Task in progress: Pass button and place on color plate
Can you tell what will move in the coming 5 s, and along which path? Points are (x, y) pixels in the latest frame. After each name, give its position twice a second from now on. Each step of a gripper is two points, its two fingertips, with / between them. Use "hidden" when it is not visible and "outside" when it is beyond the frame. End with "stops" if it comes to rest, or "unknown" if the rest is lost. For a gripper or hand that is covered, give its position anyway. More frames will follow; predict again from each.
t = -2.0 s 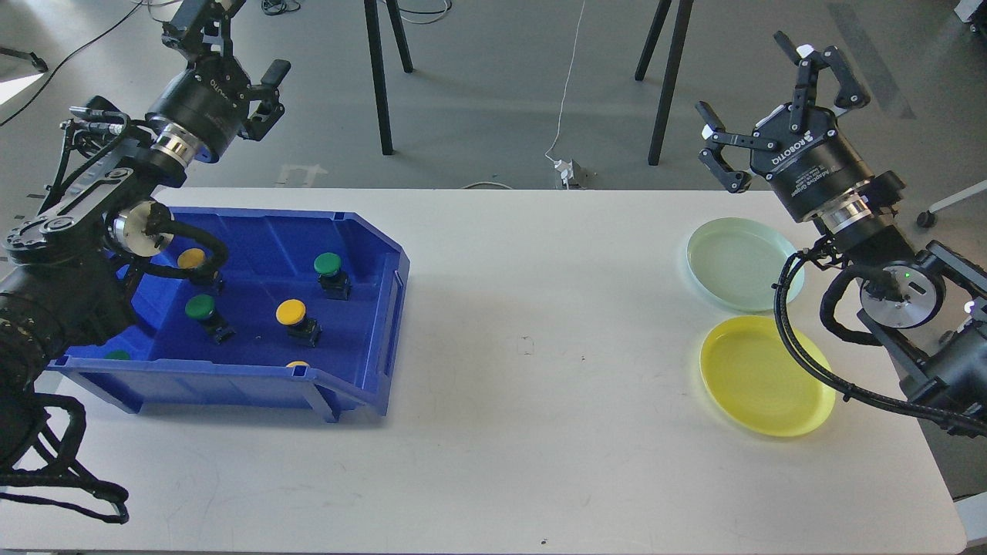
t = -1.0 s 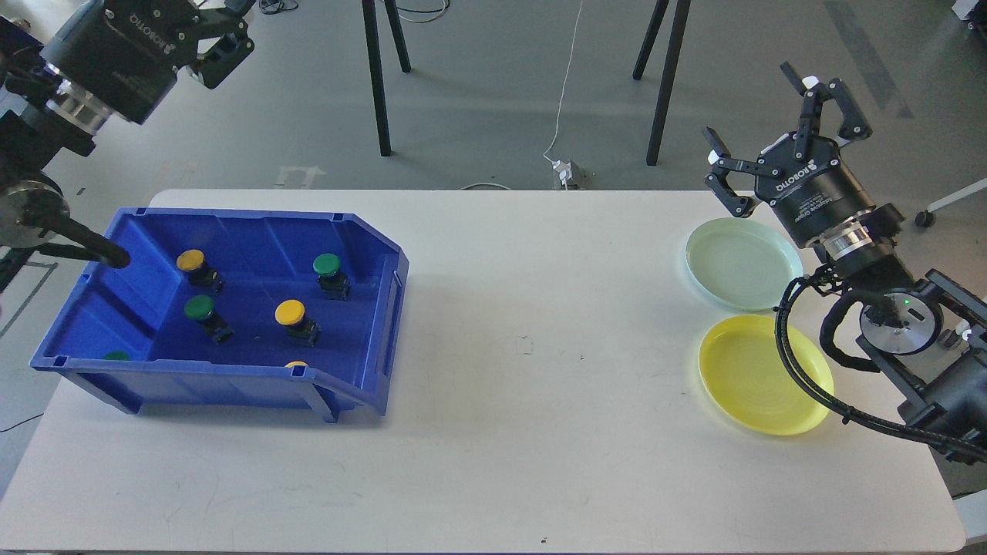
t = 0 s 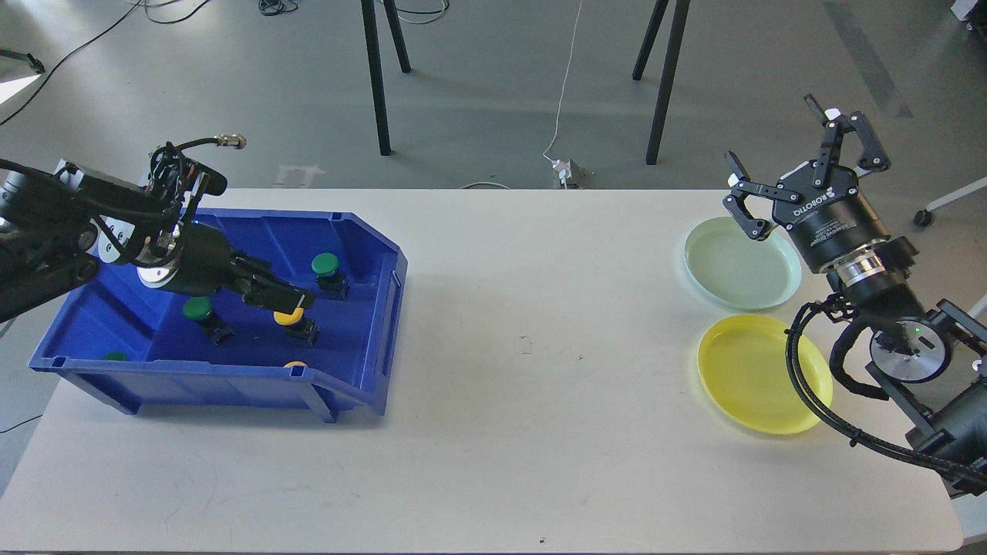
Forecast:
yellow push button: (296, 321) (296, 321) (296, 321) (299, 321) (304, 321) (302, 321) (291, 290) (283, 195) (499, 177) (524, 179) (525, 185)
robot's left gripper: (302, 298)/(259, 273) (305, 318)/(261, 294) (305, 328)/(260, 307) (313, 333)/(270, 313) (314, 325)/(283, 311) (300, 321)/(293, 318) (283, 284)/(277, 282) (270, 179)/(265, 179) (483, 165)/(480, 170) (505, 168)/(503, 174) (505, 175)/(503, 182)
robot's right gripper: (806, 97)/(732, 149) (820, 105)/(744, 154) (824, 113)/(747, 160) (830, 116)/(753, 163) (830, 122)/(753, 168) (831, 128)/(754, 174) (836, 132)/(760, 176) (841, 117)/(763, 162) (754, 112)/(685, 164) (594, 144)/(546, 207) (561, 135)/(517, 204)

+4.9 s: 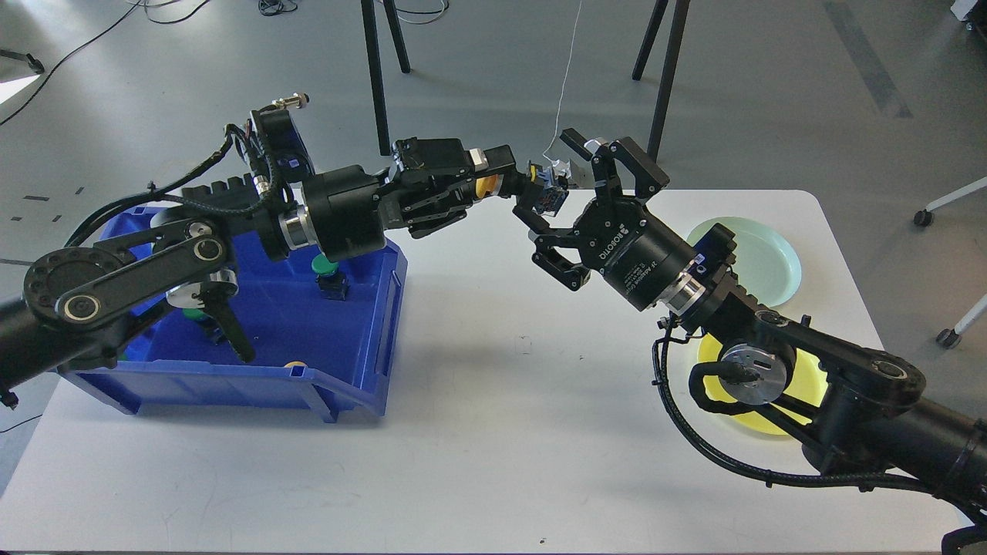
yellow push button: (526, 185) (521, 185) (521, 185) (520, 184) (521, 179) (703, 247) (787, 322) (781, 348) (744, 362) (732, 360) (734, 356)
robot's left gripper: (506, 176)/(504, 182) (502, 174)/(501, 181) (502, 174)/(501, 180) (503, 176)/(502, 183) (494, 156)/(487, 205) (488, 142)/(484, 196) (486, 141)/(483, 196) (483, 136)/(481, 193) (481, 134)/(480, 191) (369, 70)/(374, 130) (187, 218)/(132, 203)
robot's right gripper: (563, 135)/(519, 203) (566, 139)/(521, 211) (544, 148)/(516, 194) (526, 166)/(523, 170) (531, 164)/(529, 167) (721, 224)/(720, 226) (811, 315)/(812, 319) (794, 332)/(803, 351) (795, 319)/(811, 359) (872, 153)/(852, 206) (928, 10)/(836, 72)

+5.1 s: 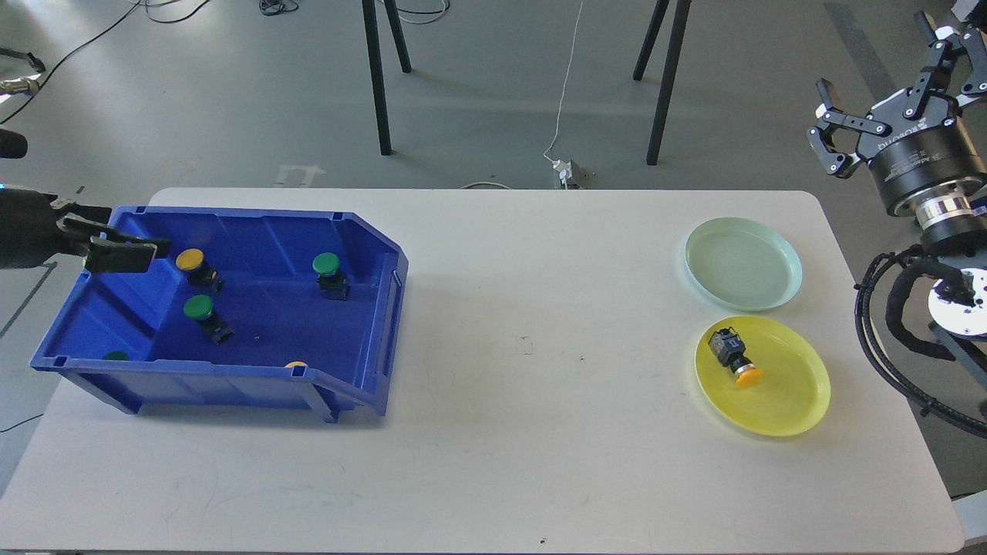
green push button: (207, 318) (207, 318) (207, 318) (210, 318) (213, 318) (213, 304) (213, 286) (230, 172) (331, 27) (461, 131) (472, 148)
robot's left gripper: (156, 246)/(97, 220) (203, 289)/(151, 266) (221, 305)/(169, 285) (224, 320)/(178, 305) (225, 322)/(188, 313) (215, 319)/(206, 317) (208, 292)/(201, 291) (216, 186)/(210, 185) (359, 19)/(359, 26) (450, 129)/(449, 135) (460, 148)/(457, 153)
robot's right gripper: (917, 16)/(826, 77) (913, 40)/(826, 99) (908, 58)/(824, 115) (904, 68)/(821, 124) (899, 74)/(816, 130) (899, 77)/(816, 133) (899, 78)/(816, 134) (899, 80)/(816, 136) (832, 95)/(764, 155) (661, 167)/(616, 234) (594, 154)/(563, 230)

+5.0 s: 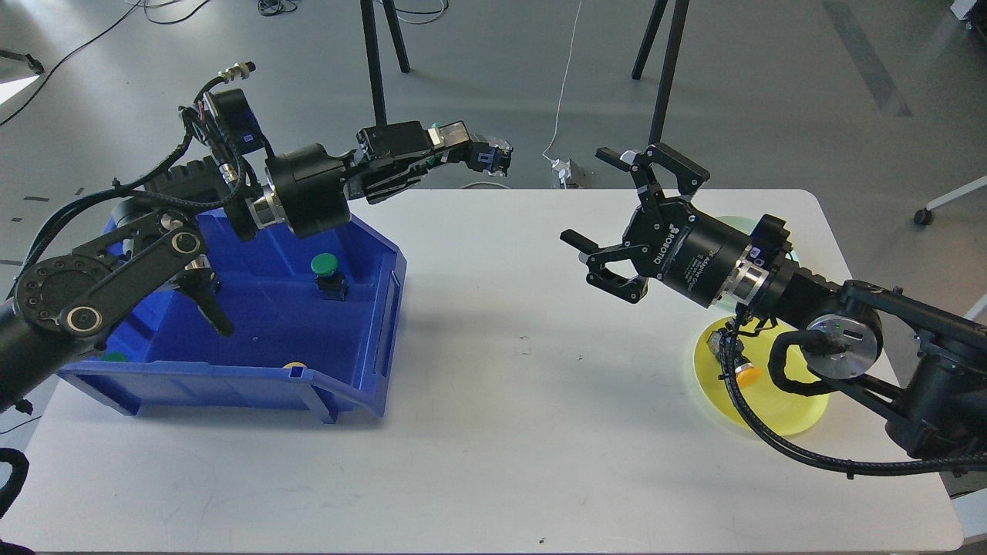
green push button: (472, 148) (478, 159) (481, 168) (481, 169) (478, 173) (480, 173) (606, 181) (761, 192) (775, 252) (760, 273) (752, 277)
robot's left gripper: (460, 148)/(458, 153) (466, 157)/(463, 162) (470, 164)/(466, 169) (469, 164)/(465, 169) (468, 164)/(464, 170) (469, 155)/(453, 178) (469, 149)/(452, 174) (465, 143)/(450, 171) (464, 138)/(450, 168) (462, 138)/(448, 168) (405, 75)/(412, 128)
robot's right gripper: (592, 154)/(561, 230) (542, 135)/(513, 213) (511, 143)/(487, 221) (488, 148)/(472, 202) (477, 163)/(473, 175) (481, 166)/(480, 168) (524, 154)/(524, 154) (779, 191)/(780, 192) (787, 239)/(794, 249) (785, 229)/(809, 260) (776, 132)/(775, 184)

